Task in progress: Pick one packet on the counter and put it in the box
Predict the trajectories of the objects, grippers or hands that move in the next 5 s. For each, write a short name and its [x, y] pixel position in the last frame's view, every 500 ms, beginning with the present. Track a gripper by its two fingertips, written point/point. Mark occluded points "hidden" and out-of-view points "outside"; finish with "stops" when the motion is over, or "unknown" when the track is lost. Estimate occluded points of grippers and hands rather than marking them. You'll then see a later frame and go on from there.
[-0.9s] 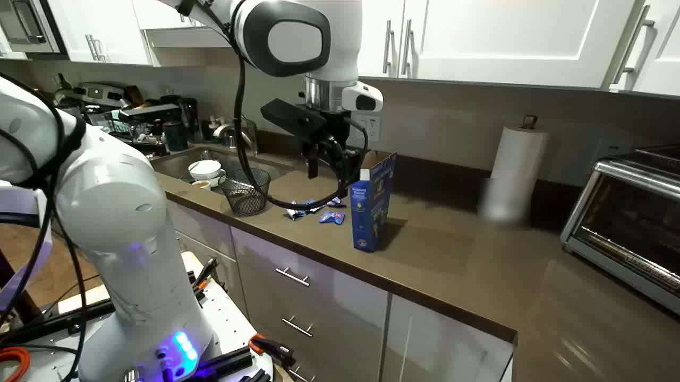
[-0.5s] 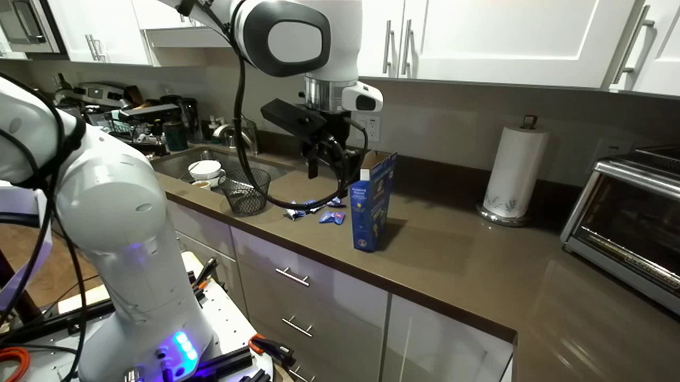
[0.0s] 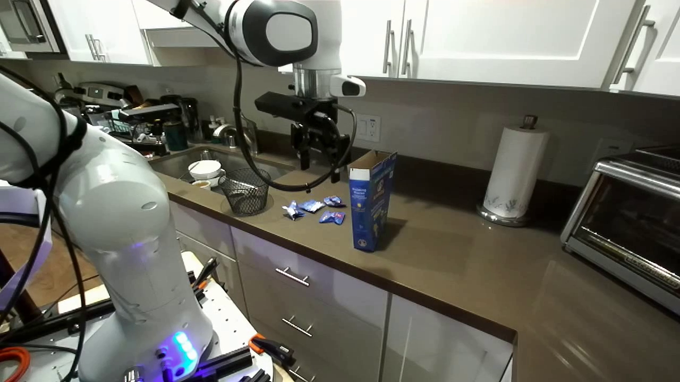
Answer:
gripper: [334, 182]/[307, 171] [325, 162]/[297, 159] [334, 171]/[306, 172] [342, 184]/[315, 184] [343, 198]/[317, 199] [339, 189]/[313, 191] [337, 169]/[311, 176] [334, 164]/[307, 171] [318, 168]/[291, 174] [326, 193]/[299, 196] [334, 201]/[308, 204]

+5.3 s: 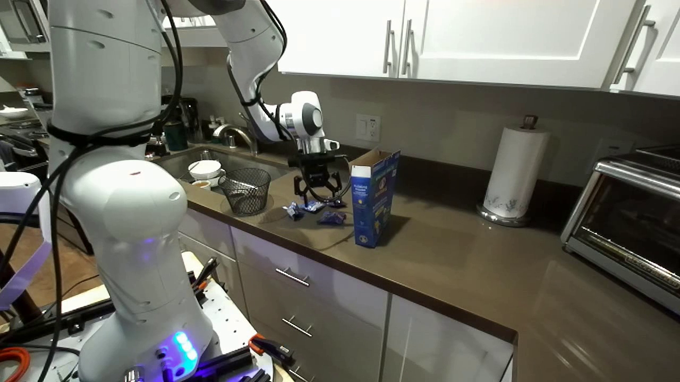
blue and purple snack packet: [333, 218] [332, 218] [329, 217] [320, 212] [308, 196] [309, 172] [313, 149] [327, 135] [344, 132] hidden hidden
gripper: [334, 204]/[308, 206] [337, 212]/[313, 215] [333, 216]/[321, 218] [319, 211]/[315, 211] [308, 195]/[304, 196] [312, 168]/[308, 169] [309, 147]/[305, 148] [324, 133]/[320, 134] [348, 133]/[344, 133] [362, 145]/[358, 145] [372, 153]/[365, 154]

